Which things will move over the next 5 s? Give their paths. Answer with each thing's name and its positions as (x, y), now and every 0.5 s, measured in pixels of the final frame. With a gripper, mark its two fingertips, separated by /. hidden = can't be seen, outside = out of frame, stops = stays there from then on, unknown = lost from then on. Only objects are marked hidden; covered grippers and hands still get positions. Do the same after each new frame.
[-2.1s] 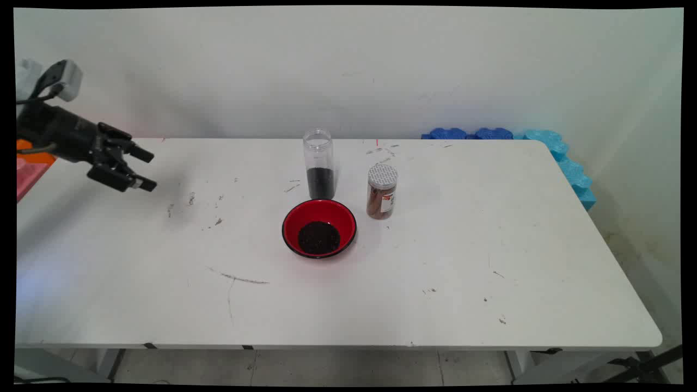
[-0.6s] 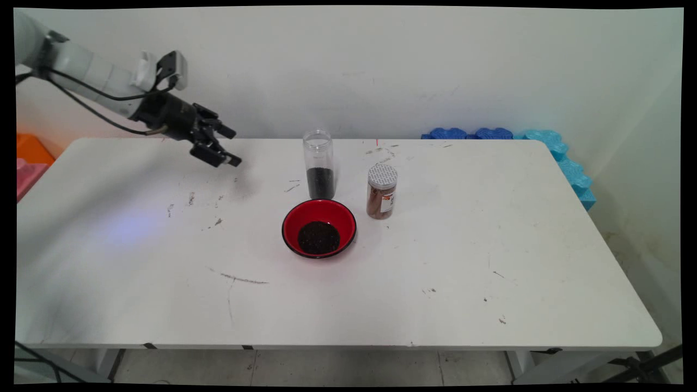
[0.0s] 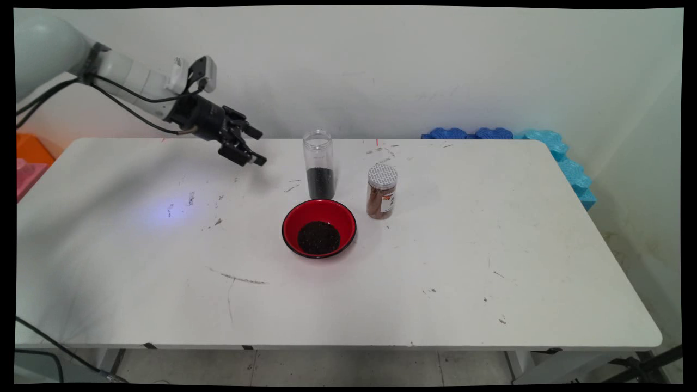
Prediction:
black two-finger gripper: (261, 136)/(265, 162) (277, 140)/(279, 166) (291, 145)/(293, 169) (305, 146)/(307, 170) (313, 147)/(314, 172) (319, 148)/(320, 173) (322, 147)/(323, 173) (325, 148)/(326, 172) stops

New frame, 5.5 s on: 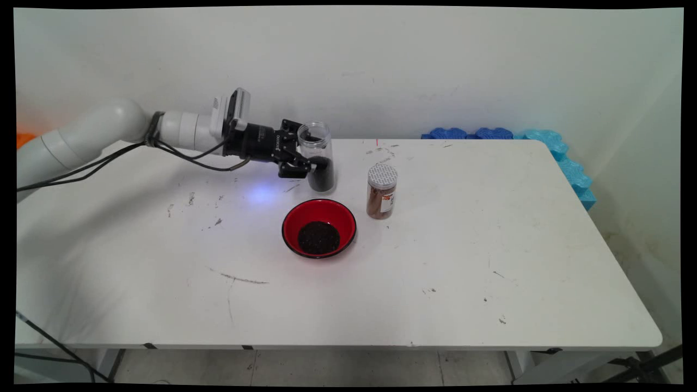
clear bottle of black seeds: (317, 158) (316, 161) (315, 163) (313, 163) (313, 161) (314, 158) (316, 155) (318, 150) (320, 145) (322, 143) (324, 141)
black two-finger gripper: (325, 143)/(327, 168) (326, 146)/(326, 172) (327, 150)/(325, 177) (328, 150)/(323, 179) (328, 149)/(323, 178) (329, 148)/(323, 173) (330, 146)/(323, 169) (331, 143)/(324, 162) (333, 140)/(325, 155) (335, 139)/(327, 151) (337, 137)/(329, 148)

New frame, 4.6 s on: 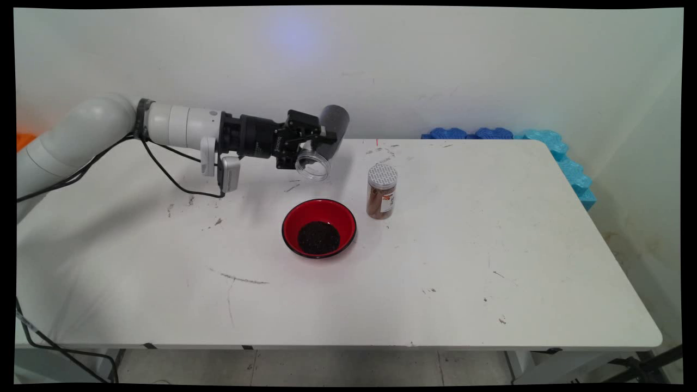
black two-finger gripper: (335, 138)/(328, 150) (337, 137)/(329, 147) (338, 137)/(330, 145) (339, 137)/(330, 143) stops

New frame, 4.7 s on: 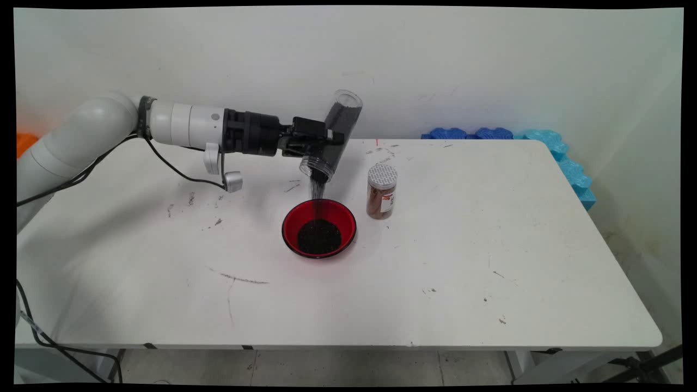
clear bottle of black seeds: (331, 136) (331, 136) (331, 136) (331, 136) (331, 137) (331, 138) (331, 142) (328, 144) (324, 144) (319, 138) (316, 131)
black two-finger gripper: (344, 139)/(334, 139) (344, 139)/(334, 139) (344, 140)/(334, 139) (344, 140)/(334, 139) (345, 140)/(334, 140) (345, 140)/(334, 142) (344, 142)/(334, 147) (342, 138)/(333, 152) (339, 133)/(331, 156) (334, 125)/(329, 153) (329, 118)/(329, 145)

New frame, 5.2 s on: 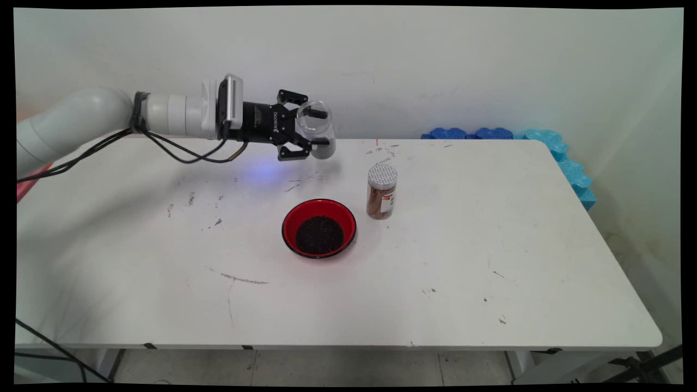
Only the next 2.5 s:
clear bottle of black seeds: (316, 130) (317, 132) (318, 138) (321, 145) (321, 154) (321, 159)
black two-finger gripper: (327, 115)/(329, 142) (326, 118)/(329, 143) (326, 125)/(330, 144) (327, 133)/(333, 149) (327, 142)/(332, 156) (327, 147)/(332, 162)

